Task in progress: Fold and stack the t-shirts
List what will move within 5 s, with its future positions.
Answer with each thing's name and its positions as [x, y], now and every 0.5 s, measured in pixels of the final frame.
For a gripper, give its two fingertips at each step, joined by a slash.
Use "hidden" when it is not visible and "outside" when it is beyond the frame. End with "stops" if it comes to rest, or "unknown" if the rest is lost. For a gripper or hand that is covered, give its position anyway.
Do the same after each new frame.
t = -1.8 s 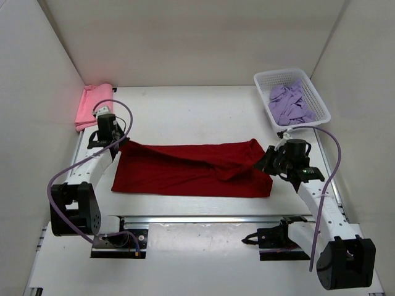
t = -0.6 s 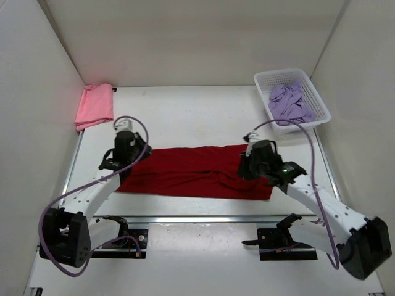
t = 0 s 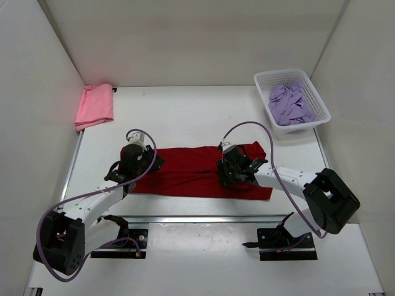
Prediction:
robot's left gripper: [159, 162]/[164, 160] [163, 162]/[167, 161] [164, 162]/[168, 161] [163, 161]/[167, 160] [173, 157]/[177, 156] [172, 164]/[176, 162] [176, 156]/[180, 154] [179, 154]/[182, 151] [172, 152]/[175, 149] [165, 152]/[167, 149] [182, 148]/[186, 146]
robot's right gripper: [220, 181]/[224, 180] [223, 175]/[223, 174] [218, 178]/[218, 178] [214, 188]/[216, 188] [238, 176]/[239, 176] [253, 187]/[253, 187] [249, 143]/[253, 145] [254, 140]/[257, 141] [257, 143]/[257, 143] [265, 150]/[265, 151] [264, 136]/[267, 138]

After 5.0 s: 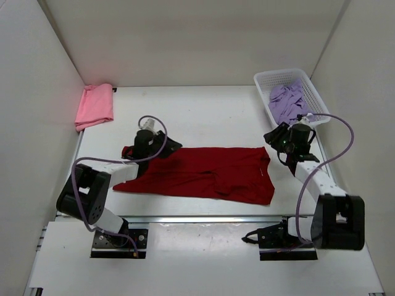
red t-shirt: [196, 173] [196, 173] [196, 173] [190, 169] [176, 147] [172, 141] [172, 141] [194, 144] [207, 148] [210, 147] [210, 145]
robot's left gripper: [179, 147]/[182, 145] [230, 181]/[234, 181] [222, 181]/[226, 180] [200, 162]/[205, 162] [174, 161]/[179, 160] [168, 159]/[172, 159] [163, 163]/[167, 162] [173, 169]/[177, 168] [163, 180]/[180, 178] [174, 193]/[176, 192] [170, 191]/[183, 188]
robot's right gripper: [265, 136]/[268, 138] [252, 175]/[252, 175] [251, 170]/[251, 170] [229, 167]/[229, 167] [204, 99]/[205, 99] [195, 155]/[200, 155] [183, 155]/[187, 156] [209, 150]/[209, 150] [234, 148]/[239, 150] [227, 138]/[227, 138] [234, 160]/[239, 162]

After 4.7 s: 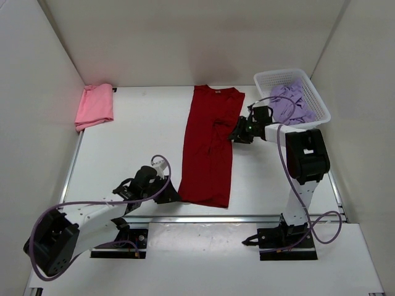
red t-shirt: [210, 145] [210, 145] [210, 145] [210, 145] [211, 148] [212, 132] [213, 128] [213, 127] [213, 127] [213, 128] [211, 131]
robot's left gripper: [178, 198]/[182, 198] [172, 193]/[187, 191] [178, 195]/[185, 195] [182, 195]/[182, 195] [180, 196]/[180, 196] [187, 143]/[187, 143] [192, 119]/[192, 119] [179, 134]/[183, 132] [200, 143]/[202, 143] [192, 155]/[194, 154] [187, 151]/[191, 149]
robot's right gripper: [229, 138]/[233, 140] [230, 187]/[236, 188] [225, 202]/[229, 203] [226, 206]/[226, 206] [230, 205]/[230, 205] [237, 149]/[237, 149] [237, 128]/[237, 128] [237, 125]/[240, 127] [216, 127]/[216, 127] [209, 127]/[209, 127] [217, 125]/[217, 125]

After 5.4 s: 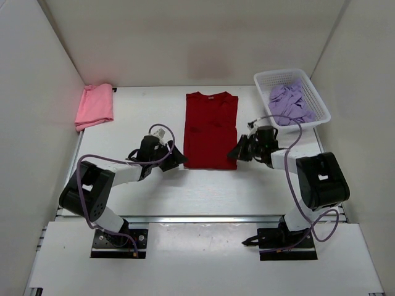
red t-shirt: [211, 131] [211, 131] [210, 132] [207, 143] [205, 160] [206, 145] [207, 131] [205, 133] [202, 137] [202, 137] [216, 132]
robot's left gripper: [179, 164]/[188, 160] [180, 164]/[187, 161] [187, 163]/[188, 163] [181, 179]/[181, 179] [173, 183]/[173, 183] [183, 108]/[184, 108] [178, 112]/[182, 109] [193, 145]/[196, 143] [186, 161]/[193, 156] [170, 144]/[183, 135] [200, 129]/[200, 129]
robot's right gripper: [227, 155]/[227, 155] [230, 165]/[233, 166] [231, 166]/[231, 166] [229, 183]/[229, 183] [230, 184]/[230, 184] [233, 113]/[233, 113] [231, 104]/[236, 106] [216, 145]/[216, 145] [221, 152]/[221, 152] [220, 148]/[223, 148] [227, 154]/[229, 154]

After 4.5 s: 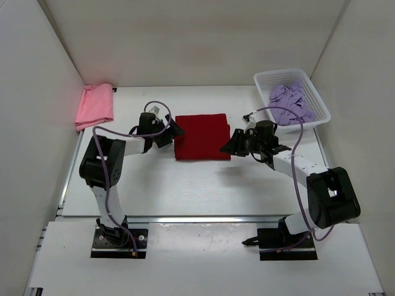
red t-shirt: [202, 137] [218, 132] [151, 92] [110, 113] stops
purple t-shirt: [290, 104] [290, 104] [290, 104] [290, 104] [290, 104] [290, 104] [290, 104] [288, 85] [252, 119] [206, 168] [195, 179]
robot's left gripper: [173, 140]/[185, 132] [202, 124]/[203, 124] [128, 87]/[130, 85] [113, 125]/[118, 109] [140, 111]/[151, 98] [208, 167]/[223, 166] [203, 178]/[217, 178] [196, 165]/[209, 163] [161, 152]/[170, 144] [155, 147]/[167, 138] [157, 172]/[175, 170]
robot's right gripper: [220, 150]/[223, 150] [229, 155]/[231, 155] [229, 160]/[231, 161] [222, 162]/[224, 163] [233, 105]/[233, 105] [285, 97]/[292, 100] [284, 101]/[284, 101] [292, 59]/[292, 59] [244, 51]/[244, 51] [237, 148]/[242, 150] [215, 188]/[219, 187]

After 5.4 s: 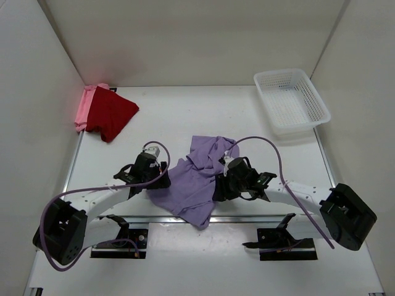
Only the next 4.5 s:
purple t-shirt: [195, 179] [195, 180] [195, 180] [195, 180] [195, 180] [198, 177] [196, 129] [201, 123] [158, 111] [154, 115]
robot's left gripper: [156, 183]/[171, 182] [165, 184]/[166, 183] [167, 183]/[168, 183] [168, 184]/[169, 184] [169, 184]/[170, 184] [169, 180]/[170, 180] [143, 97]/[144, 97] [133, 84]/[134, 83] [132, 42]/[132, 41] [150, 20]/[151, 20]
robot's right gripper: [213, 199]/[218, 198] [210, 201]/[214, 199] [208, 200]/[211, 199] [209, 199]/[213, 198] [208, 198]/[212, 197] [211, 189]/[211, 189] [246, 98]/[246, 98] [264, 87]/[264, 87] [181, 155]/[181, 155] [212, 132]/[212, 132]

